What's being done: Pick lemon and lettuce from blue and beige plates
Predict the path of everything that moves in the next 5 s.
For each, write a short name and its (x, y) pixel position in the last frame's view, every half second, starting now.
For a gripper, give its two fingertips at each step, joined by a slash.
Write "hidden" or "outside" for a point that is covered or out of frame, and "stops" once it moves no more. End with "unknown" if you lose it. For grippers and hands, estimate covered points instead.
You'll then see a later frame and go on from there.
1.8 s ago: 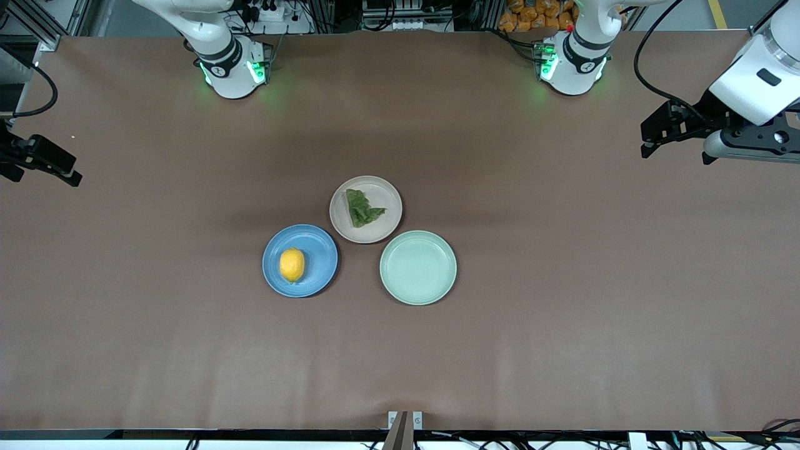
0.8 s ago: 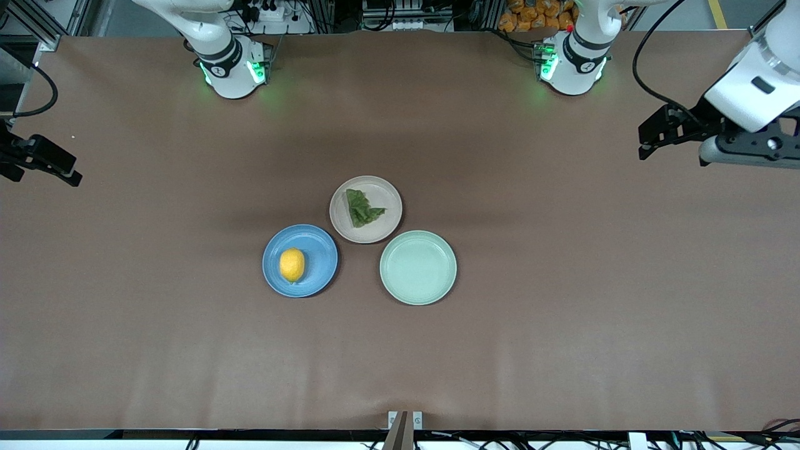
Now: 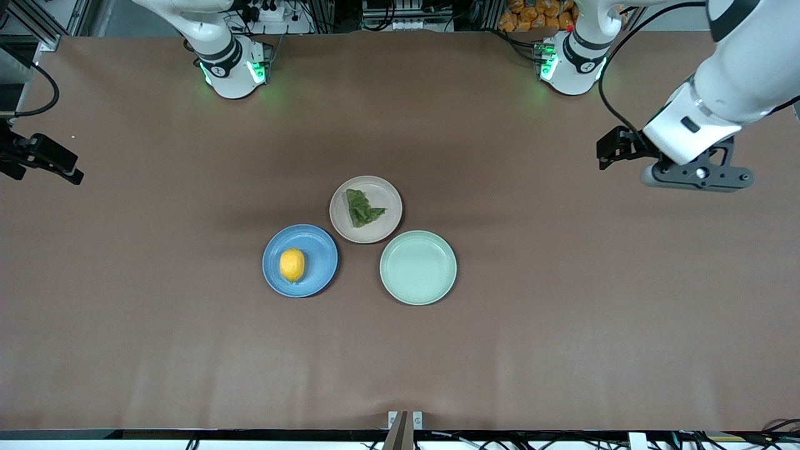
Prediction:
robot's left gripper: (603, 166)/(655, 170) (575, 180)/(623, 182) (524, 194)/(568, 193) (498, 208)/(540, 204) (452, 216)/(491, 211) (418, 215)/(455, 211) (390, 215)/(425, 210) (365, 218)/(399, 213) (353, 220)/(386, 216) (347, 210)/(378, 210) (345, 208)/(376, 208)
robot's right gripper: (26, 176)/(79, 180) (27, 175)/(79, 180) (40, 185)/(90, 189) (48, 185)/(97, 189) (72, 192)/(119, 196) (108, 201)/(153, 201) (157, 216)/(199, 213) (170, 235)/(211, 229) (190, 245)/(229, 238) (211, 248)/(250, 245) (242, 261)/(278, 259)

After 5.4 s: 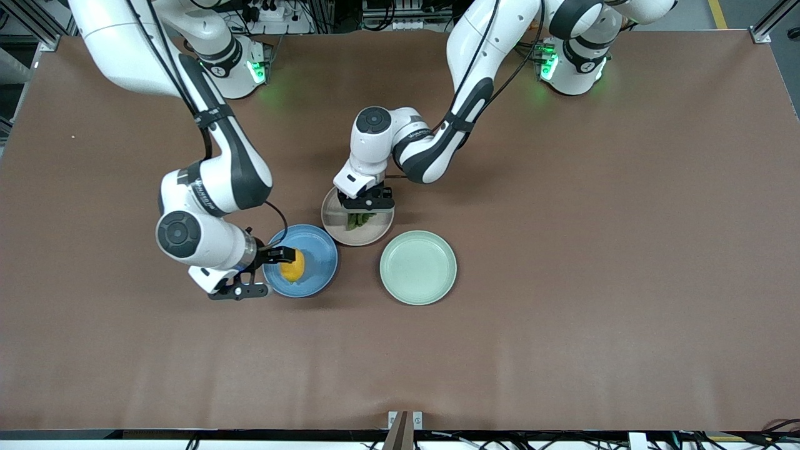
yellow lemon: (292, 265) (289, 267) (289, 267) (290, 267) (291, 267) (290, 267) (277, 267) (246, 266) (201, 263) (170, 258) (170, 255)
green lettuce leaf: (360, 212) (363, 214) (369, 211) (383, 202) (412, 216) (446, 234) (510, 262) (564, 286) (576, 291) (566, 297) (576, 302)
robot's left gripper: (351, 211)/(370, 211) (358, 211)/(359, 211) (371, 206)/(372, 206) (385, 195)/(386, 194) (406, 199)/(407, 198) (442, 228)/(443, 227) (496, 259)/(497, 258) (565, 283)/(567, 283) (579, 288)/(594, 285) (588, 287)/(626, 279) (594, 274)/(630, 264)
robot's right gripper: (255, 262)/(290, 259) (269, 264)/(302, 260) (270, 266)/(303, 262) (275, 268)/(308, 264) (277, 269)/(306, 264) (281, 269)/(302, 266) (268, 267)/(290, 265) (237, 269)/(259, 265) (187, 267)/(210, 263) (154, 257)/(178, 254) (161, 255)/(183, 253)

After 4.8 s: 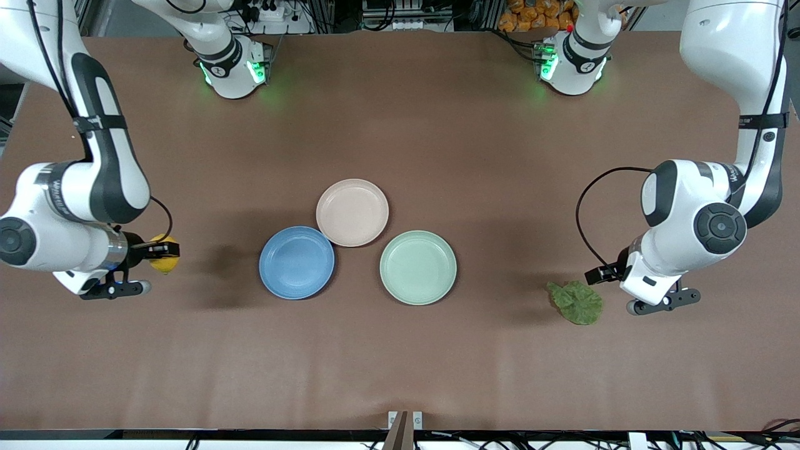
yellow lemon: (164, 255) (179, 255) (191, 254) stops
robot's left gripper: (593, 281)/(629, 272) (598, 254)/(634, 244) (601, 221)/(636, 210) (603, 215)/(639, 205) (607, 214)/(650, 206) (641, 187)/(691, 182) (656, 151)/(710, 148) (664, 135)/(722, 138) stops
robot's right gripper: (154, 255)/(177, 253) (169, 256)/(192, 254) (181, 255)/(203, 252) (182, 253)/(203, 251) (182, 254)/(204, 251) (166, 252)/(198, 249) (157, 246)/(191, 242) (159, 235)/(194, 229) (152, 220)/(189, 214) (149, 217)/(187, 210) (137, 207)/(177, 200)

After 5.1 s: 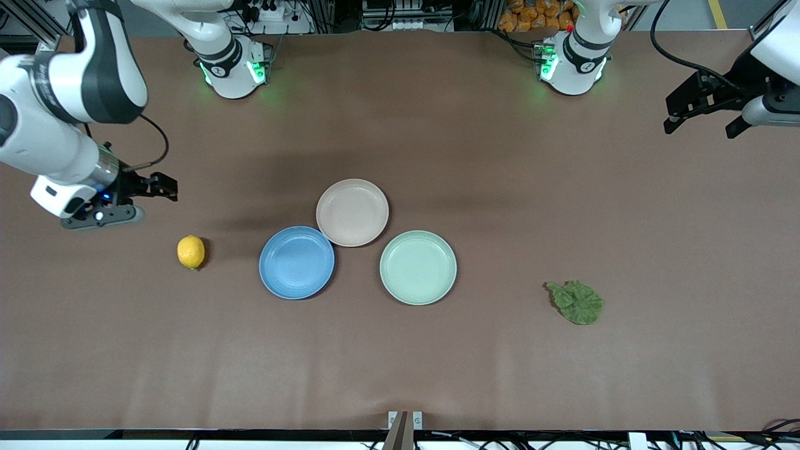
robot's right gripper: (132, 204)/(173, 197) (101, 183)/(146, 177) (83, 179)/(131, 173) (59, 189)/(110, 182) (33, 190)/(89, 181) (28, 191)/(85, 181) (28, 184)/(84, 178) (30, 186)/(85, 180) (30, 184)/(86, 178) (20, 178)/(77, 173) (18, 177)/(74, 173)

